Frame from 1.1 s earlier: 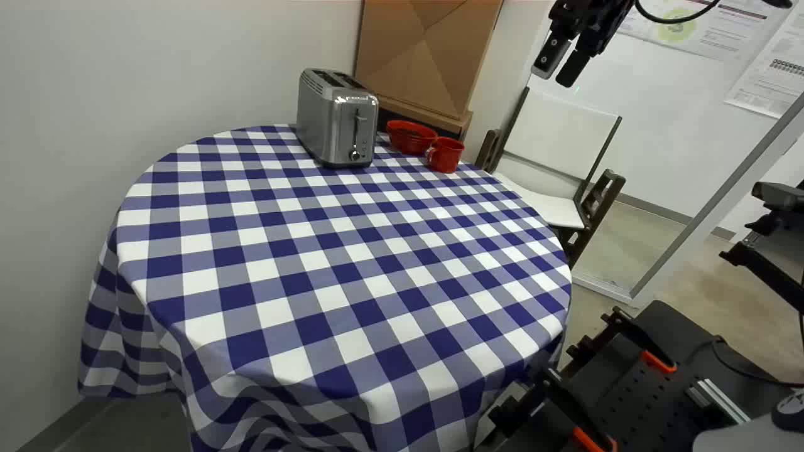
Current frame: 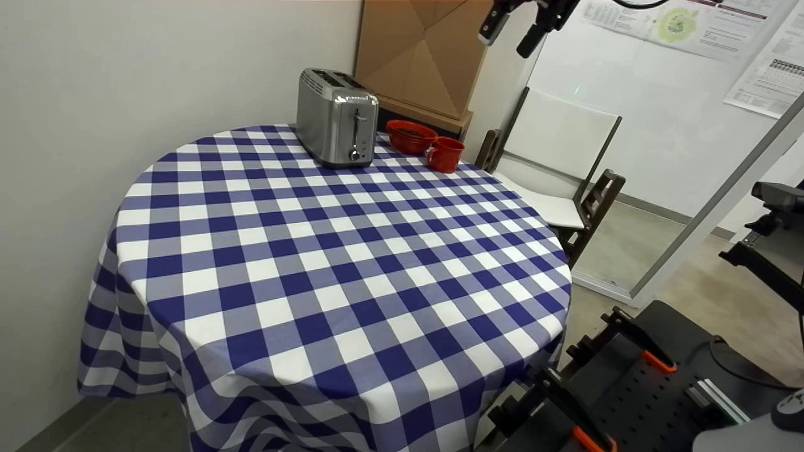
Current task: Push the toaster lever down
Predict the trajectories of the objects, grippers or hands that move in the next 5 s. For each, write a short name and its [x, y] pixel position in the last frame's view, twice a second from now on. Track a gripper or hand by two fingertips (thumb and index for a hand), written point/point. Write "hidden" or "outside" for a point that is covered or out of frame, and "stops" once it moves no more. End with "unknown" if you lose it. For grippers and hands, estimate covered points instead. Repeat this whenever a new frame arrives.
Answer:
black toaster lever: [361, 117] [361, 117] [361, 117] [361, 117] [361, 117] [361, 117] [360, 120] [359, 132] [359, 138] stops
human hand: outside outside outside outside outside [792, 315]/[784, 332] [774, 328]/[769, 347] [758, 342]/[756, 362] outside outside outside
gripper: [520, 54]/[486, 44] [456, 51]/[417, 42] [405, 53]/[367, 49] [381, 79]/[356, 79] [362, 94]/[358, 94] [357, 100]/[355, 100] [353, 116]/[352, 116] [353, 130]/[353, 131] [355, 144]/[355, 144] [356, 139]/[355, 139] [354, 100]/[353, 100]

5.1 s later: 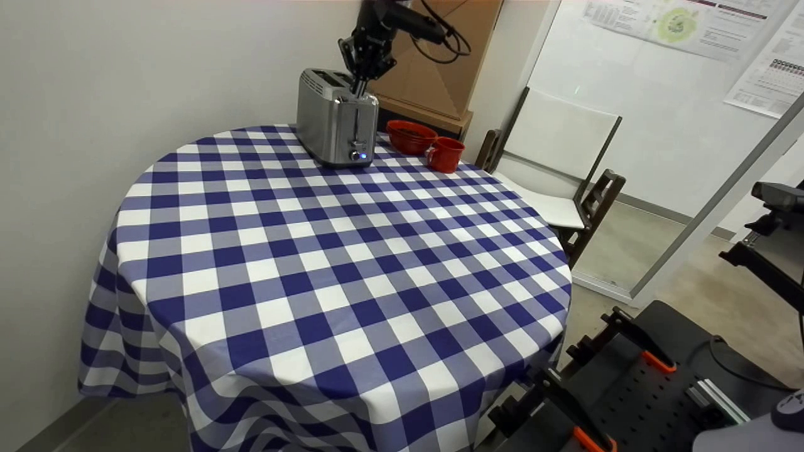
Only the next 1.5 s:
gripper: [356, 98]/[355, 98] [377, 104]/[376, 104] [412, 91]/[394, 89] [464, 112]/[430, 111]

